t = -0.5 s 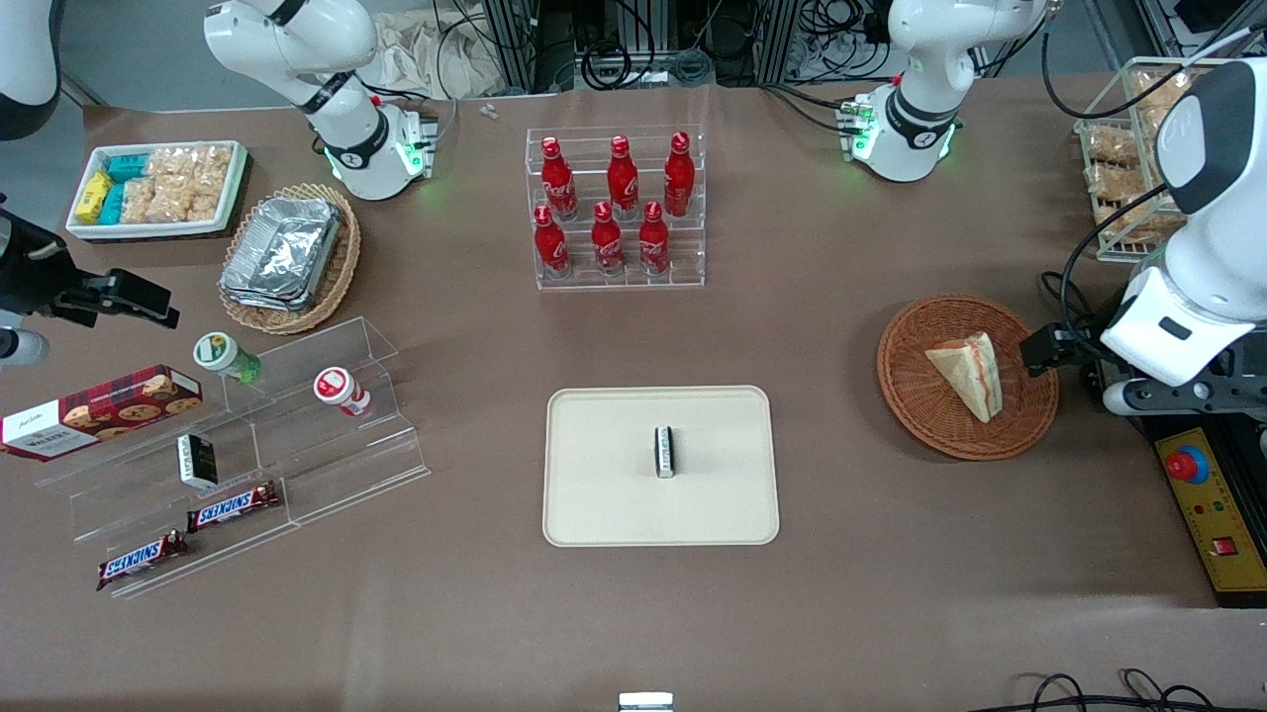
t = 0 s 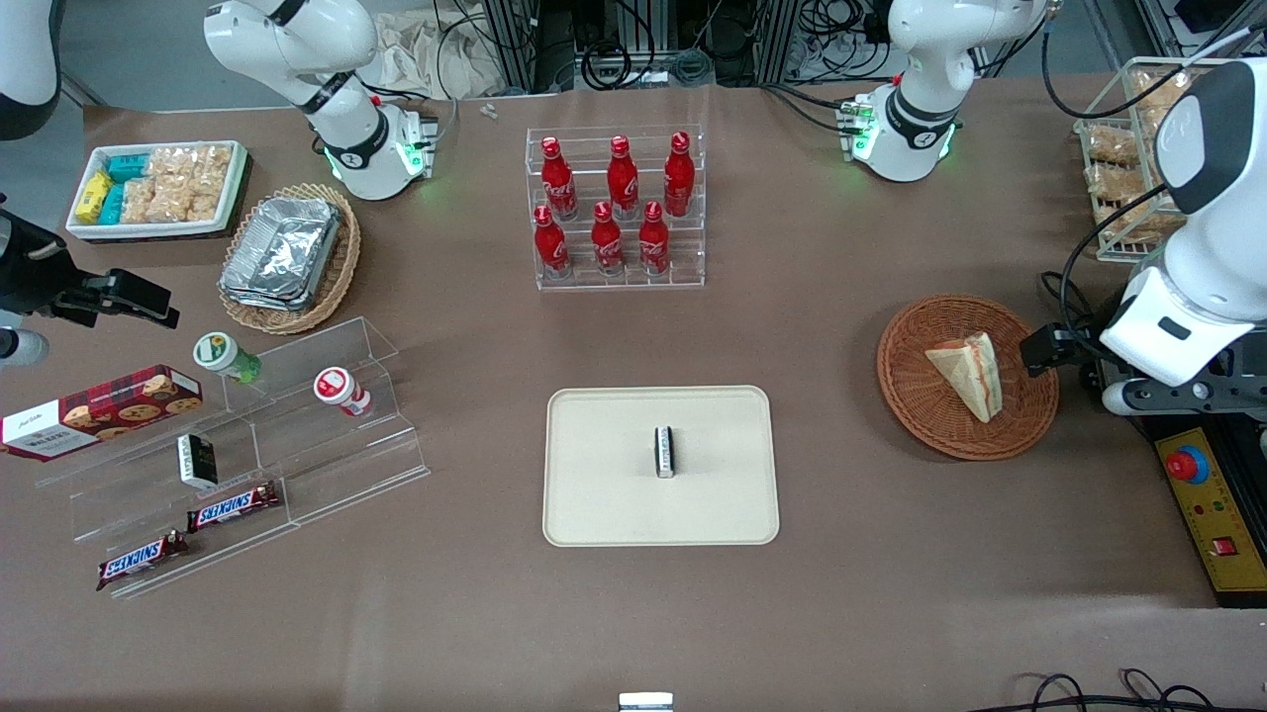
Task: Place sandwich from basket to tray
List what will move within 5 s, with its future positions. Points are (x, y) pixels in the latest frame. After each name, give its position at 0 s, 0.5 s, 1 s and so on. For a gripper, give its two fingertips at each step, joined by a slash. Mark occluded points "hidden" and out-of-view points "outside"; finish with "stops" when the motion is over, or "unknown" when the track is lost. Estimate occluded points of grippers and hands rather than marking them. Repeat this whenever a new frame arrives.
triangular sandwich: (968, 374) (968, 374) (968, 374) (968, 374) (968, 374) (968, 374) (968, 374) (968, 374) (970, 380) (972, 372) (895, 376)
gripper: (1030, 371)/(1111, 368) (1013, 371)/(1087, 361) (984, 378)/(1044, 354) (969, 374)/(1018, 345) (964, 372)/(1011, 343) (969, 370)/(1011, 341) (958, 378)/(998, 349) (948, 380)/(981, 354) (958, 375)/(972, 364) (961, 363)/(971, 358) (887, 359)/(901, 356)

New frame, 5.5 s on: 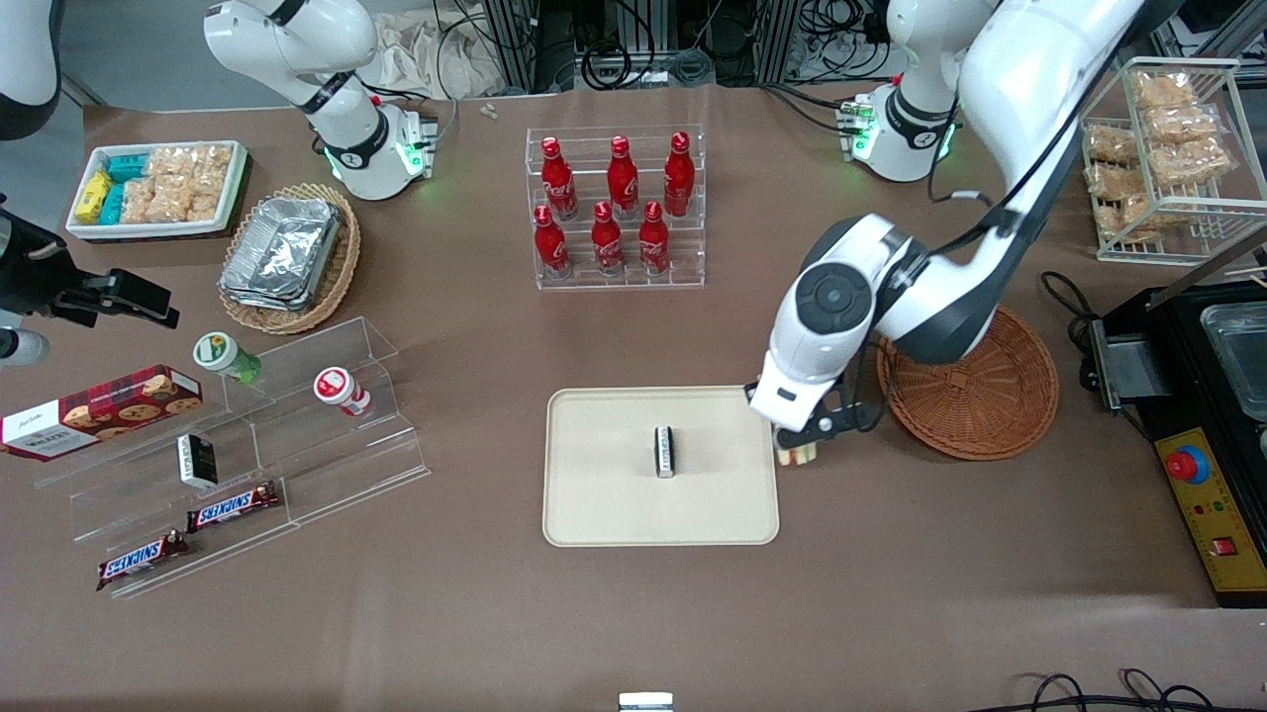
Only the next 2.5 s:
triangular sandwich: (792, 425) (760, 467) stops
gripper: (781, 403)/(793, 399) (753, 451)/(764, 448) (743, 464)/(760, 461) (733, 471)/(784, 460) (833, 419)/(897, 402) (937, 324)/(1007, 304)

